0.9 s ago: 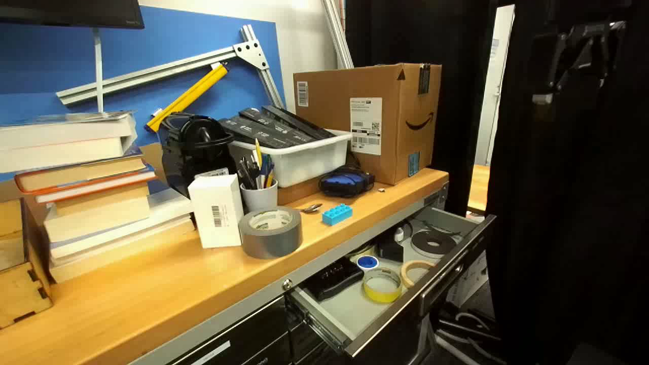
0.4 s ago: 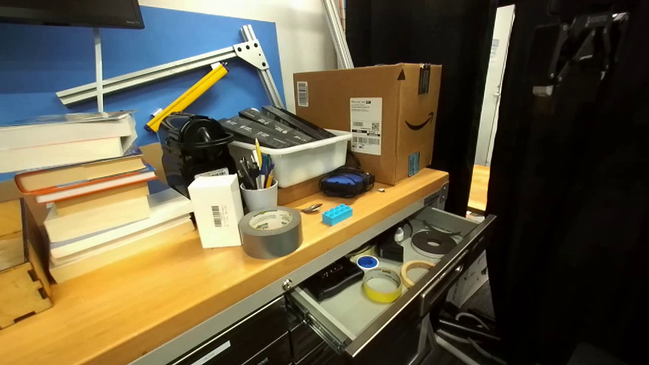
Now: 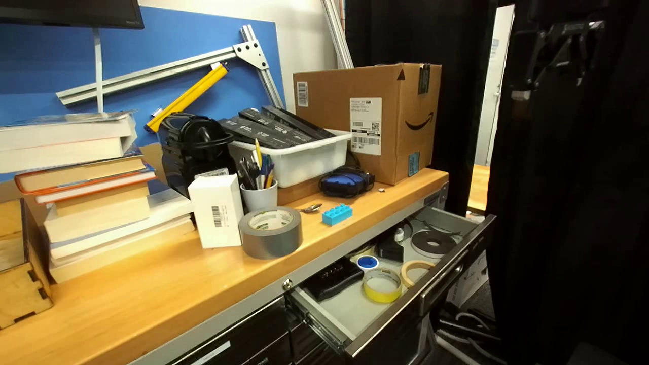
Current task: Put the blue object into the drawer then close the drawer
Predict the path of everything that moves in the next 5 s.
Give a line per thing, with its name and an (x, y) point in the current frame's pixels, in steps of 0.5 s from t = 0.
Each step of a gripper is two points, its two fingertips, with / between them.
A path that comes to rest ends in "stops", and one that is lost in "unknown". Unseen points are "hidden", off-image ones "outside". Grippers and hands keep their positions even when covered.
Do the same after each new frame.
blue toy brick: (337, 214) (337, 214) (337, 214) (337, 214) (337, 214) (332, 212) (332, 211) (342, 210) (369, 206) (400, 235) (380, 277)
gripper: (557, 107)/(520, 119) (441, 144)/(407, 156) (387, 178)/(355, 192) (371, 196)/(341, 210) (364, 207)/(334, 221) (358, 212)/(328, 225) (349, 216)/(320, 229) (342, 221)/(330, 226) (370, 216)/(360, 220) (407, 244)/(395, 249) (446, 243)/(414, 258)

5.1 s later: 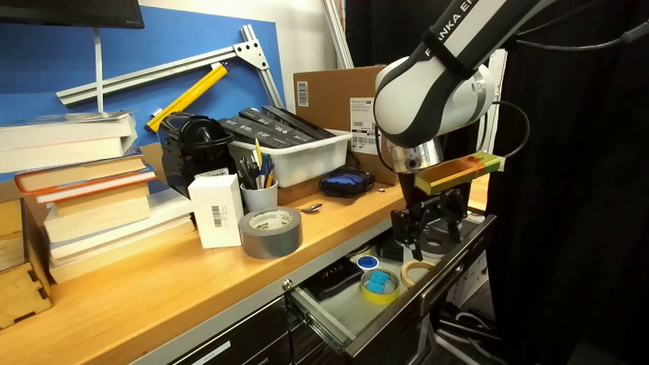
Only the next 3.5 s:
blue toy brick: (377, 283) (378, 282) (370, 277) (359, 270) hidden hidden hidden hidden
black metal drawer: (396, 278) (396, 278) (388, 277) (379, 275) (370, 273) (363, 272) stops
gripper: (455, 243)/(421, 259) (495, 267)/(463, 292) (483, 279)/(454, 309) (449, 277)/(421, 308) (405, 254)/(374, 278) (395, 251)/(362, 272) (390, 260)/(352, 277) (392, 240)/(346, 242)

